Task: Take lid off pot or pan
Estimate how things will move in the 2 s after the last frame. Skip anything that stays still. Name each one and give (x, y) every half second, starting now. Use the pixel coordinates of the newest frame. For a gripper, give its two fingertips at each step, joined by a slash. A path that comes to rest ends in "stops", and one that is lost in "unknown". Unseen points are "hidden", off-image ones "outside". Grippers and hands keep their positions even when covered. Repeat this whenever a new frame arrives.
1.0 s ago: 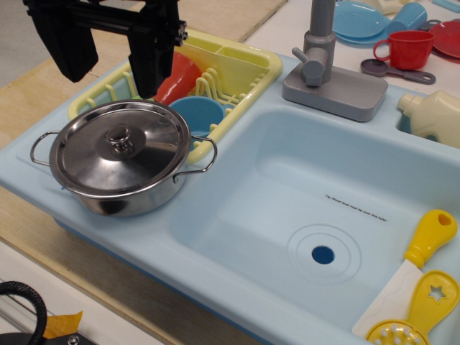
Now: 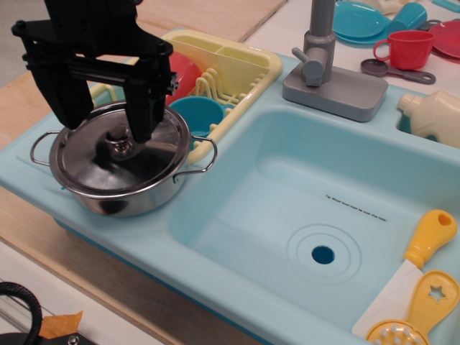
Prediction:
steel pot lid: (120, 147) (120, 147) (120, 147) (118, 146) (129, 124)
black robot gripper: (73, 127)/(142, 141) (74, 134)/(141, 146) (93, 142)/(141, 150) (100, 143)/(129, 149) (114, 120)/(141, 126)

